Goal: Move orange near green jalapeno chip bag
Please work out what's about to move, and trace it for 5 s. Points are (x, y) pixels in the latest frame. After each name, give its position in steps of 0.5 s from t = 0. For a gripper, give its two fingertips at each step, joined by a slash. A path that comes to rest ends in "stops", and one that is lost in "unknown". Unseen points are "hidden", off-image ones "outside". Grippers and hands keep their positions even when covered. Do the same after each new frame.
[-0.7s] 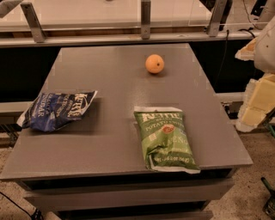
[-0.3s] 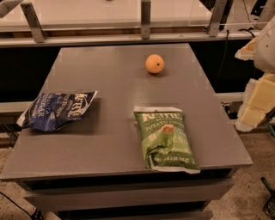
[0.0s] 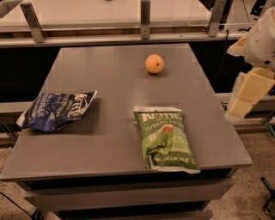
robot gripper: (232, 119)/(229, 51) (204, 91)/(207, 36) (192, 80)/(200, 30) (188, 73)/(200, 26) (180, 64)/(199, 24) (172, 67)/(192, 32) (165, 71)/(185, 38) (160, 75)/(178, 43) (157, 74)/(169, 50) (156, 71)/(162, 57) (154, 71)/(159, 58)

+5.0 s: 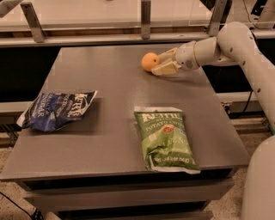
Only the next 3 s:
orange: (151, 62) (155, 61) (161, 64) (134, 65) (40, 61) hidden hidden
robot gripper: (154, 71)/(159, 58) (159, 69)/(163, 55) (168, 71)/(169, 58) (176, 75)/(176, 64) (180, 77)/(180, 74) (182, 80)/(181, 77) (180, 80)/(179, 77)

